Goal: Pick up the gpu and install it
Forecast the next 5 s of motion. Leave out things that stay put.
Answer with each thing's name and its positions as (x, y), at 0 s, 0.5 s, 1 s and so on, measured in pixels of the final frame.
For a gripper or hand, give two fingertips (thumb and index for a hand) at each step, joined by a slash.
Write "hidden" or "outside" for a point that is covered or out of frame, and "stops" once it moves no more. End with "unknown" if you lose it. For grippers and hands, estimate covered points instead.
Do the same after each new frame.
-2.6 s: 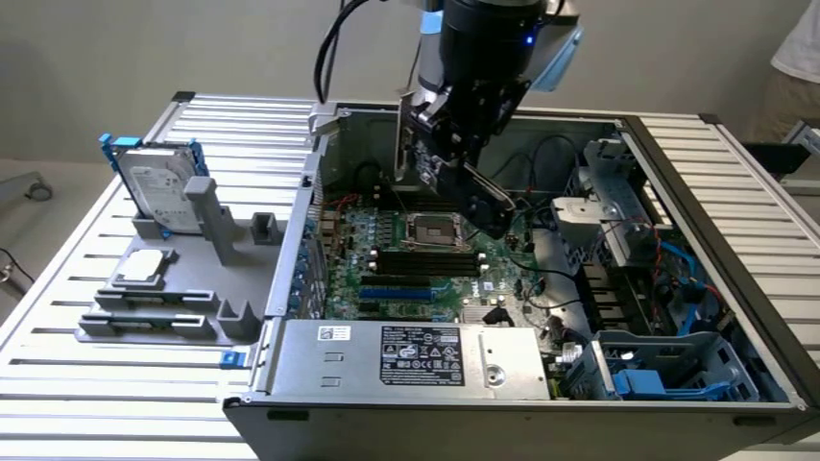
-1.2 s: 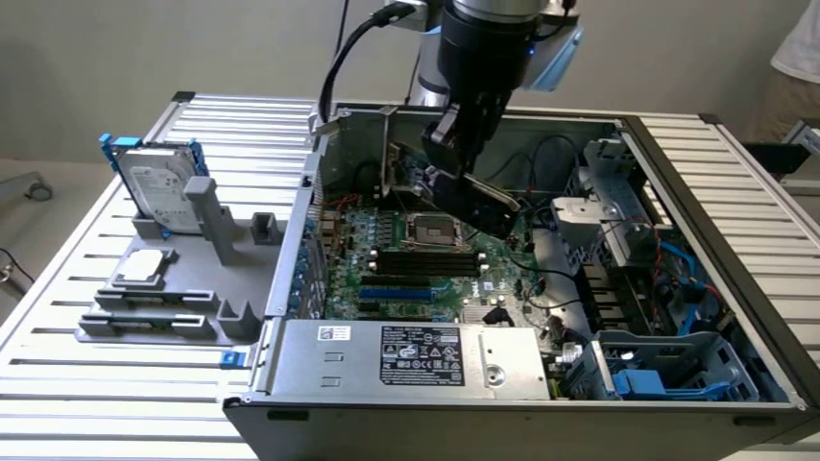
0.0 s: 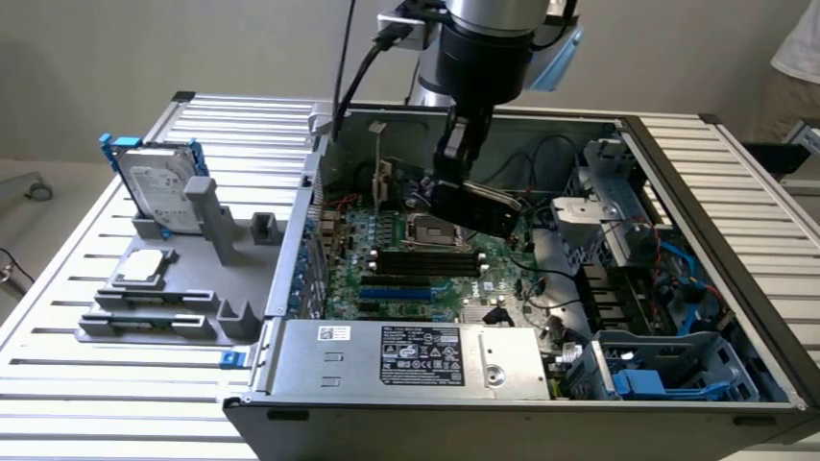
black graphics card: (450, 199) (449, 201) (447, 204) (445, 206) (443, 210) (439, 214) (435, 218) (431, 222) (427, 227) (422, 233) (417, 238)
gripper: (454, 186)/(450, 195) (453, 189)/(450, 199) (452, 191)/(450, 201) (451, 194)/(451, 204) (448, 197)/(448, 208) (443, 201)/(443, 211) (441, 205)/(442, 215) (437, 209)/(438, 220) (431, 214)/(432, 225) (424, 219)/(425, 230) (422, 226)/(423, 237)

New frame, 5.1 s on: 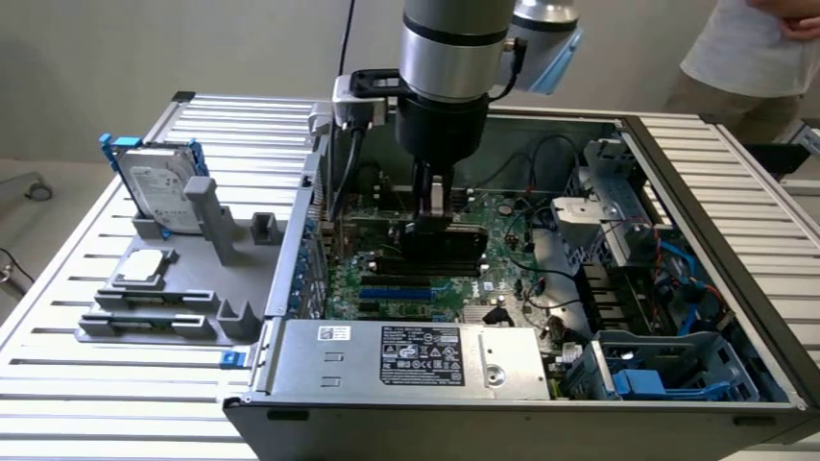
black graphics card: (416, 239) (409, 245) (401, 251) (397, 254) (396, 255) (394, 257) (393, 259) (392, 262) stops
gripper: (421, 227)/(422, 238) (414, 234)/(415, 245) (406, 240)/(407, 251) (401, 244)/(402, 255) (401, 244)/(402, 255) (400, 245)/(401, 256) (399, 248)/(400, 260) (399, 251)/(400, 262) stops

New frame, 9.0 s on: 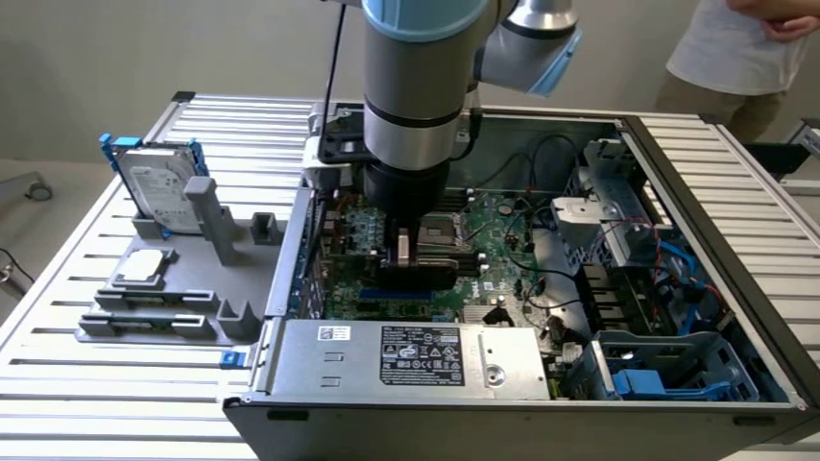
human hand: (773, 18)/(760, 24) (773, 17)/(760, 24) (775, 16)/(762, 22) (781, 15)/(768, 21) (788, 13)/(775, 19) (801, 12)/(788, 18) outside outside outside outside outside

